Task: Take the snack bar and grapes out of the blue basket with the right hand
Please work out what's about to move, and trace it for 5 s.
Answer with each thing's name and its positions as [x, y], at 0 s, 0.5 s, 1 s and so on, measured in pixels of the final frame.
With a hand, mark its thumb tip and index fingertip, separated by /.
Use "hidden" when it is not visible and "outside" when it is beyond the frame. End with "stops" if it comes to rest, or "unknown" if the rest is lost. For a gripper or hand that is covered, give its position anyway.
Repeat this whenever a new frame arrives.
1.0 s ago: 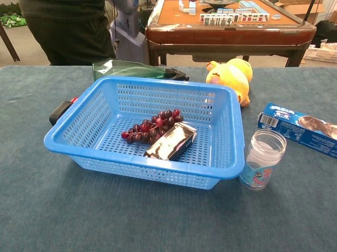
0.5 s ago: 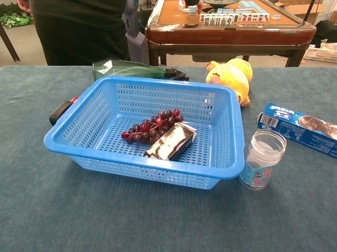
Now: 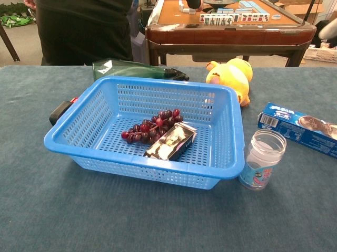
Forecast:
black snack bar box: [170, 145] [170, 145] [170, 145] [170, 145] [168, 145] [156, 143] [155, 132] [154, 102] [253, 47] [311, 75] [304, 101]
bunch of red grapes: [154, 128] [154, 128] [154, 128] [154, 129] [149, 129] [143, 127] stops
five-fingered robot hand: [336, 84]/[320, 37] [249, 102]/[200, 56] [190, 132]/[151, 101] [183, 156]/[145, 128] [176, 157]/[141, 130] [159, 156]/[136, 135] [154, 144]/[137, 124] [152, 113]/[136, 93] [247, 58]/[233, 35] [308, 83]/[298, 65] [300, 88]/[274, 48]

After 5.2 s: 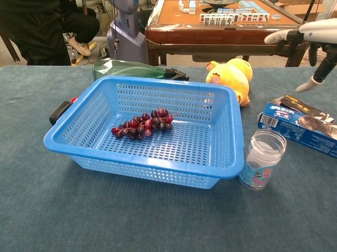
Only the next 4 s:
bunch of red grapes: [144, 125] [144, 125] [144, 125] [146, 126] [153, 128] [161, 97] [222, 61] [255, 83] [247, 127]
five-fingered robot hand: [296, 90]/[265, 41] [203, 94]/[161, 40] [156, 126]/[118, 82] [157, 140]/[127, 107] [151, 135]/[139, 118] [153, 103]/[142, 79] [211, 67]/[202, 37] [265, 78]/[243, 37] [286, 106]/[245, 55]

